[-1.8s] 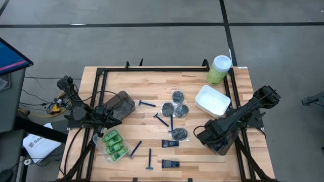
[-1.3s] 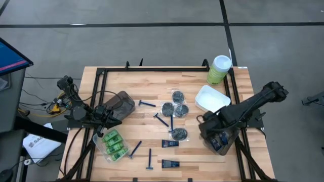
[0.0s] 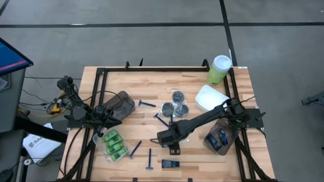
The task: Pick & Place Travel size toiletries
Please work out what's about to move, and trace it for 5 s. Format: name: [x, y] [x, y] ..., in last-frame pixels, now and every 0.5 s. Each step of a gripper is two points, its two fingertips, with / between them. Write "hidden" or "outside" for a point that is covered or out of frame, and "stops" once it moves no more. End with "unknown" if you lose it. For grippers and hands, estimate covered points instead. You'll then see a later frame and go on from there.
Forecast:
blue disposable razor: [172, 124] [172, 124] [171, 124] hidden [165, 120] [165, 120] [165, 120] [165, 120] [165, 120] hidden hidden
wrapped steel scrubber: [179, 134] [179, 134] [179, 134] hidden hidden hidden hidden hidden hidden hidden [186, 129]
robot's right gripper: [171, 146]/[171, 137] [174, 149]/[174, 141] [172, 144]/[172, 142] [167, 136]/[167, 134] [173, 139]/[172, 136] [180, 140]/[179, 137] [172, 145]/[171, 137] [171, 145]/[170, 138] [172, 139]/[172, 136] [167, 137]/[167, 137] [174, 136]/[174, 136]

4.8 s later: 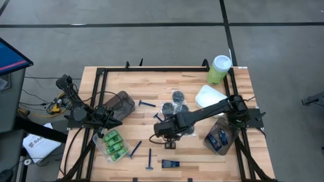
robot's right gripper: [166, 135]/[166, 135] [196, 136]/[196, 136] [215, 134]/[215, 134] [216, 133]/[216, 133] [201, 142]/[205, 135] [182, 163]/[181, 154] [177, 167]/[176, 154] [177, 169]/[177, 157] [177, 164]/[178, 157] [179, 159]/[179, 158] [178, 165]/[173, 154]

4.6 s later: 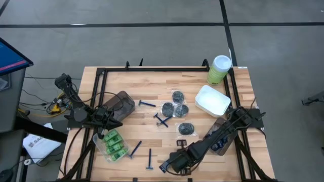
dark blue toiletry tube: [168, 164] [168, 164] [168, 164] [168, 164] [169, 162] [172, 158] [183, 145] [202, 133] [211, 132] [213, 136] [213, 139]
robot's right gripper: [179, 161]/[179, 158] [176, 165]/[171, 155] [174, 164]/[168, 155] [173, 164]/[168, 156] [172, 160]/[170, 157] [175, 158]/[174, 154] [187, 149]/[187, 145] [211, 135]/[213, 131] [216, 138]/[219, 135] [219, 145]/[223, 142] [223, 149]/[227, 147]

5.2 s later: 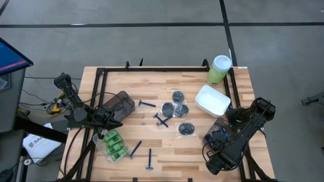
robot's right gripper: [224, 149]/[228, 147] [227, 148]/[231, 146] [227, 148]/[232, 146] [225, 149]/[233, 145] [223, 145]/[232, 142] [223, 144]/[231, 140] [216, 147]/[222, 142] [226, 143]/[226, 142] [224, 143]/[224, 143] [214, 130]/[214, 130] [206, 117]/[206, 117]

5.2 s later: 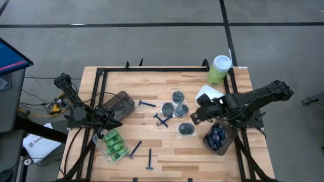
wrapped steel scrubber: [186, 129] [186, 129] [186, 129] [186, 129] [186, 129] [186, 129] [186, 127] [184, 118] [199, 98] [209, 96] [211, 98]
robot's right gripper: [196, 112]/[197, 111] [179, 90]/[181, 87] [185, 93]/[187, 87] [186, 123]/[188, 115] [187, 132]/[189, 123] [187, 130]/[188, 126] [187, 127]/[187, 127] [185, 118]/[185, 118] [201, 96]/[201, 96] [217, 91]/[217, 91] [217, 97]/[217, 97]

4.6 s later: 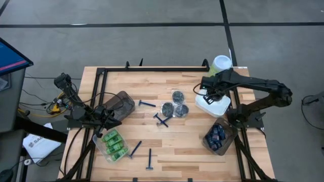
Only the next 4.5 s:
wrapped steel scrubber: [181, 111] [181, 111] [181, 111] [181, 111] [181, 111] [181, 111] [182, 109] [185, 101] [200, 95] [207, 96]
robot's right gripper: [217, 93]/[217, 93] [217, 97]/[217, 97] [207, 95]/[213, 91] [187, 101]/[191, 96] [186, 116]/[185, 108] [184, 116]/[183, 109] [184, 113]/[184, 113] [183, 106]/[183, 106] [199, 91]/[199, 91] [212, 99]/[212, 99]

